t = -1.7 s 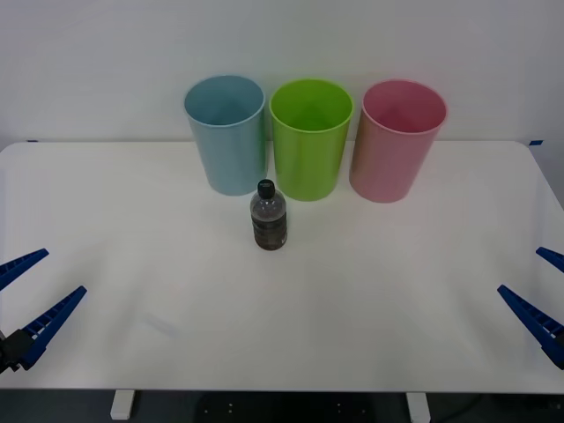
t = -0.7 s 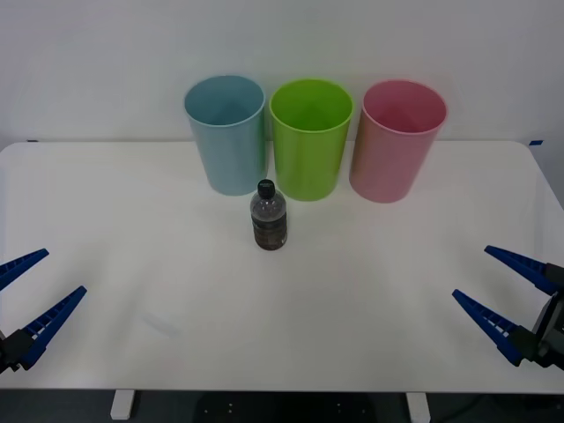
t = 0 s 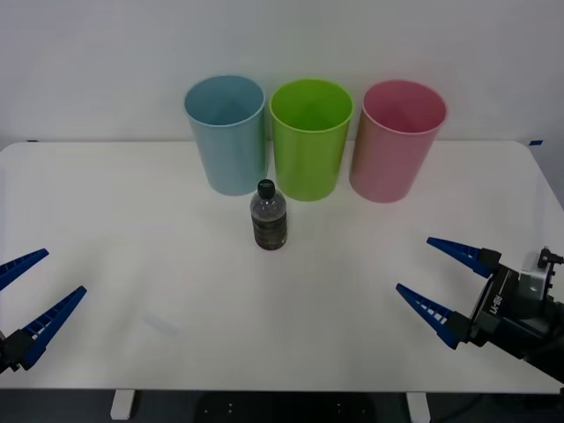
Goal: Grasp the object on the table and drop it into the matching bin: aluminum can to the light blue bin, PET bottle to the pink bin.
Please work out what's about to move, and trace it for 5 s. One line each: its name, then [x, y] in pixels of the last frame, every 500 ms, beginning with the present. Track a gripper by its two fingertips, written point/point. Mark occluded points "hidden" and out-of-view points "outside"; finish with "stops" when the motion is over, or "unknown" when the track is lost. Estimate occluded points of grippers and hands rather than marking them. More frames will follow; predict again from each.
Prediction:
PET bottle with dark drink: [269, 218] [269, 218] [269, 218] [269, 218] [269, 218] [269, 218] [269, 218] [269, 218] [277, 216] [290, 215] [302, 213]
robot's right gripper: [401, 284]/[429, 242] [353, 270]/[382, 235] [317, 262]/[352, 231] [290, 254]/[329, 226] [272, 245]/[311, 219] [257, 237]/[296, 212] [247, 230]/[286, 205] [245, 229]/[282, 205] [259, 219]/[268, 213] [264, 215]/[272, 210] [289, 213]/[297, 208]

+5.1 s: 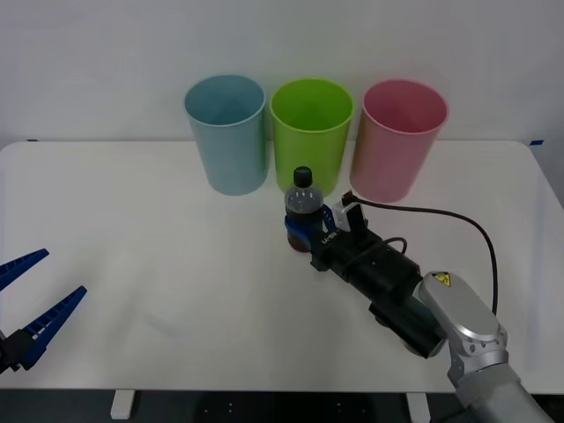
PET bottle with dark drink: [304, 212] [332, 184] [361, 155] [389, 115] [419, 67] [432, 49] [445, 32] [438, 34] [419, 71] [391, 128] hidden
robot's right gripper: [293, 212]/[301, 207] [315, 195]/[323, 190] [341, 162]/[348, 158] [370, 116]/[378, 112] [399, 67]/[407, 64] [426, 40]/[435, 38] [429, 32]/[437, 31] [422, 35]/[431, 34] [408, 37]/[443, 31] [404, 43]/[448, 35] [406, 78]/[450, 63]

